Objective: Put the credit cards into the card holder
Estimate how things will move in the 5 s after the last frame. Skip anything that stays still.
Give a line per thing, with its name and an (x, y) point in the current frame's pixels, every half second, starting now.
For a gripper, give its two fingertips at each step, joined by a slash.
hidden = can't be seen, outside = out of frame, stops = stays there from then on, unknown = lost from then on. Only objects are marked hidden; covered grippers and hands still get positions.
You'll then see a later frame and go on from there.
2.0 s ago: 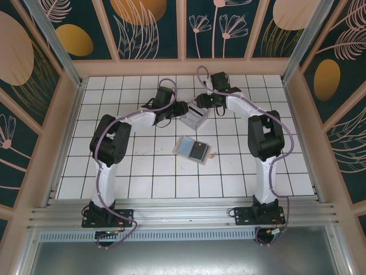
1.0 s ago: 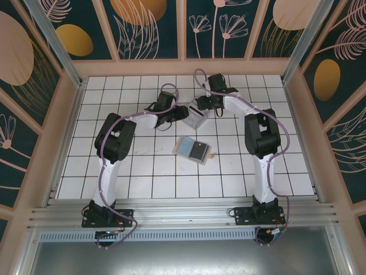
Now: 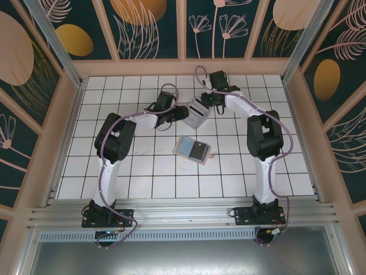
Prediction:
robot's right gripper: (204, 101)/(208, 100) (202, 103)/(211, 101) (202, 104)/(211, 102) (203, 104)/(211, 102) (203, 103)/(211, 101) (203, 103)/(211, 100) (202, 104)/(211, 102) (202, 107)/(211, 104) (207, 104)/(216, 102) (205, 104)/(214, 102) (202, 105)/(211, 103)

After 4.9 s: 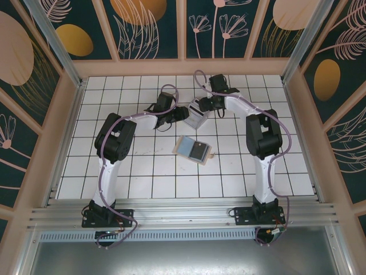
white card with black stripe: (200, 106) (200, 106) (200, 106) (200, 106) (200, 106) (201, 104) (201, 103) stops
robot's right gripper: (203, 107)/(212, 104) (203, 104)/(212, 102) (206, 101)/(213, 100) (203, 104)/(212, 102) (201, 105)/(210, 103) (205, 102)/(212, 101) (205, 102)/(207, 102) (205, 101)/(205, 101) (206, 98)/(207, 98) (208, 97)/(209, 97) (208, 100)/(208, 100)

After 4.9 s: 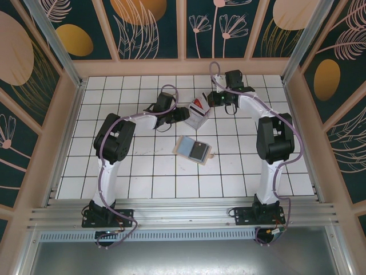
white card with black stripe: (204, 102) (203, 100) (203, 97) (202, 95) (202, 93) (202, 92) (202, 92) (203, 93) (203, 95) (203, 97) (203, 99)
pale pink patterned card: hidden hidden hidden hidden (201, 93) (201, 92) (200, 92) (199, 94) (197, 96) (196, 99) (194, 98)
robot's left gripper: (180, 116)/(188, 114) (185, 99)/(191, 97) (187, 100)/(192, 98) (192, 100)/(195, 98) (192, 92)/(193, 91) (193, 92)/(193, 91) (193, 93)/(193, 91) (193, 91)/(193, 91) (193, 91)/(193, 91) (190, 98)/(190, 97) (188, 98)/(188, 97)
robot's right gripper: (208, 100)/(209, 100) (211, 95)/(212, 95) (212, 94)/(212, 94) (208, 94)/(208, 94) (208, 92)/(208, 92) (209, 90)/(209, 91) (208, 90)/(209, 91) (208, 91)/(208, 91) (208, 93)/(208, 93) (208, 97)/(208, 97) (211, 94)/(211, 94)

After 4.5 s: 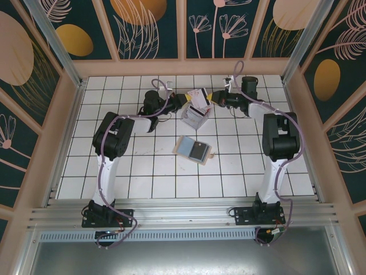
white card with black stripe: (203, 97) (203, 99) (203, 101) (202, 103) (201, 106) stops
pale pink patterned card: (196, 99) (194, 98) (191, 97) (189, 97) (190, 98) (194, 100) (195, 118) (195, 140) (197, 148) stops
robot's left gripper: (190, 98)/(190, 97) (188, 98)/(188, 97) (182, 96)/(183, 96) (182, 96)/(182, 96) (182, 98)/(183, 98) (188, 100)/(188, 99) (187, 100)/(188, 99) (178, 115)/(181, 114) (179, 144)/(182, 143) (181, 153)/(182, 152) (181, 153)/(181, 153)
robot's right gripper: (208, 97)/(208, 97) (211, 94)/(211, 94) (207, 99)/(207, 99) (207, 102)/(207, 101) (206, 97)/(210, 97) (198, 98)/(200, 99) (198, 98)/(198, 98) (199, 131)/(199, 131) (202, 149)/(202, 149) stops

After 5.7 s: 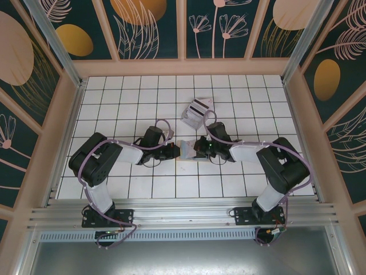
pale pink patterned card: (193, 149) (188, 149) (184, 148) (182, 147) (181, 147) (182, 147) (184, 147) (184, 147) (184, 146) (185, 146) hidden
beige card holder wallet: (193, 151) (192, 150) (190, 150) (189, 149) (189, 149) (190, 150) (192, 150) (192, 150) (190, 147) (187, 145) (187, 144)
robot's left gripper: (181, 153)/(181, 153) (180, 152)/(184, 152) (172, 149)/(172, 149) (172, 149)/(173, 149) (173, 148)/(173, 148) (174, 148)/(174, 148) (174, 147)/(175, 147) (174, 147)/(175, 147) (175, 147)/(176, 147) (176, 146)/(177, 146) (169, 144)/(169, 144)
robot's right gripper: (195, 147)/(195, 147) (193, 148)/(193, 148) (190, 148)/(190, 148) (186, 145)/(187, 145) (182, 146)/(187, 146) (187, 146)/(194, 147) (209, 146)/(217, 148) (212, 152)/(214, 152) (200, 141)/(201, 141) (183, 137)/(183, 137) (178, 137)/(179, 138)

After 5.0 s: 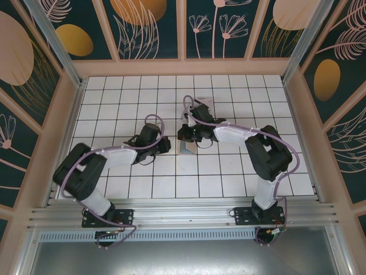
beige card holder wallet: (187, 144) (189, 143) (191, 142) (191, 143) (191, 143) (190, 145) (187, 144) (204, 140) (214, 141) (200, 143) (192, 145)
robot's left gripper: (169, 144)/(169, 144) (157, 140)/(157, 140) (163, 126)/(165, 126) (189, 122)/(192, 122) (188, 138)/(189, 138) (185, 140)/(186, 140) (181, 140)/(185, 140) (171, 140)/(178, 140) (170, 140)/(177, 140) (160, 141)/(167, 140) (157, 142)/(164, 141)
robot's right gripper: (178, 137)/(179, 138) (172, 144)/(175, 145) (176, 123)/(185, 122) (200, 136)/(208, 138) (198, 137)/(207, 139) (189, 140)/(195, 143) (190, 142)/(190, 142) (205, 136)/(206, 137) (219, 132)/(220, 131) (194, 137)/(195, 137) (182, 139)/(191, 135)

